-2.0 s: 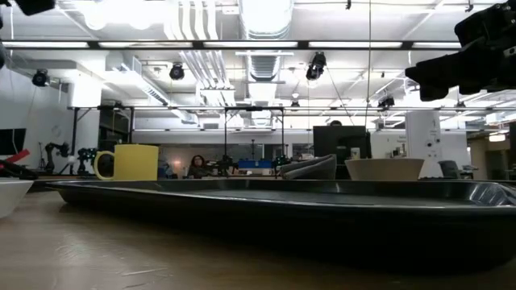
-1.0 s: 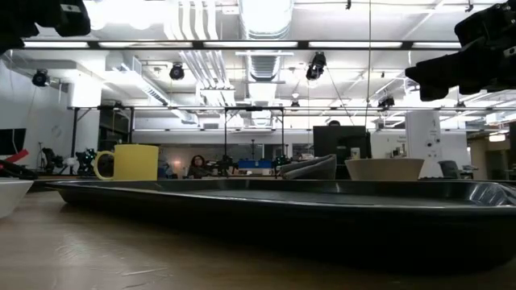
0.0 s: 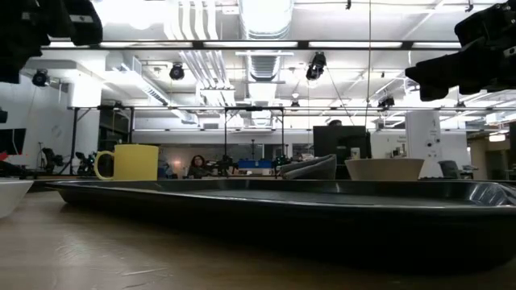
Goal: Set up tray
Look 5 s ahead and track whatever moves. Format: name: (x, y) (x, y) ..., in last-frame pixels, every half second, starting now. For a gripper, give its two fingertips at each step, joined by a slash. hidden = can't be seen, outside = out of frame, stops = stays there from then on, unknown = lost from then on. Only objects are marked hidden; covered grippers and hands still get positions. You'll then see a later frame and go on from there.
robot's left gripper: outside (118, 49)/(104, 41) (168, 54)/(160, 45) (165, 102)/(164, 96) (150, 112)/(151, 108) (155, 111)/(157, 107) (154, 120)/(155, 116) (152, 138)/(153, 134) (148, 142)/(150, 139) (147, 147)/(149, 146) (142, 156)/(142, 156)

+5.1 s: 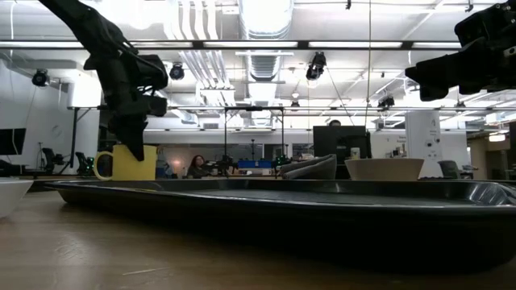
yellow mug: (131, 166) (144, 159) (164, 154) (200, 154) (225, 159) (229, 162) stops
robot's left gripper: (142, 156)/(142, 156) (155, 146)/(155, 146) (172, 135)/(172, 135) (219, 133)/(219, 133) (234, 148)/(234, 148) (237, 148)/(237, 148) (237, 148)/(237, 148) (237, 147)/(238, 146) (242, 122)/(244, 120) (233, 122)/(234, 119) (232, 105)/(229, 99)

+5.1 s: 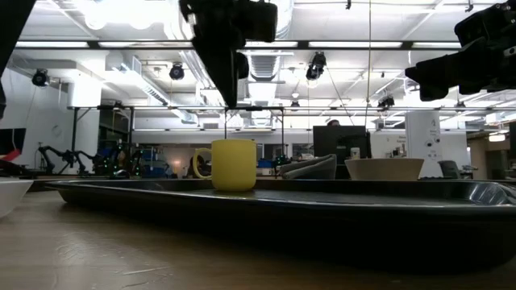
robot's left gripper: (230, 102)/(226, 95) (205, 84)/(196, 74) (161, 62)/(144, 45) (81, 109)/(59, 98) (61, 83)/(38, 61) (55, 81)/(38, 58) (60, 82)/(50, 60) (32, 66)/(25, 39) outside outside outside

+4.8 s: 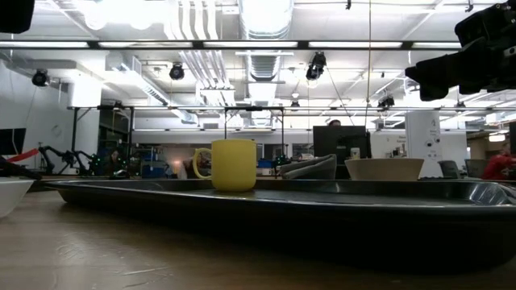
yellow mug: (230, 165) (230, 165) (230, 165) (230, 165) (230, 165) (230, 165) (233, 165) (257, 166) (272, 166) stops
black metal tray: (294, 214) (294, 214) (294, 214) (294, 214) (294, 214) (294, 214) (298, 213) (323, 208) (339, 205) stops
white plate: (11, 197) (11, 197) (11, 197) (11, 197) (11, 197) (17, 198) (27, 196) (47, 199) (61, 193) (69, 156) (73, 146)

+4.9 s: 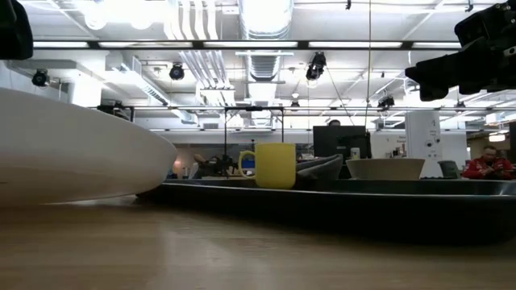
white plate: (71, 151) (83, 128) (94, 105) (107, 93) (148, 171) (151, 196) stops
robot's left gripper: outside outside outside outside outside outside outside outside outside outside (28, 19)/outside
robot's right gripper: (414, 69)/(406, 73) (414, 69)/(406, 73) (414, 69)/(406, 73) (414, 69)/(406, 73) (414, 69)/(406, 73) (414, 59)/(406, 66) (423, 70)/(421, 71) (434, 106)/(434, 106) (394, 99)/(394, 99) (396, 99)/(393, 101) (384, 107)/(386, 112)

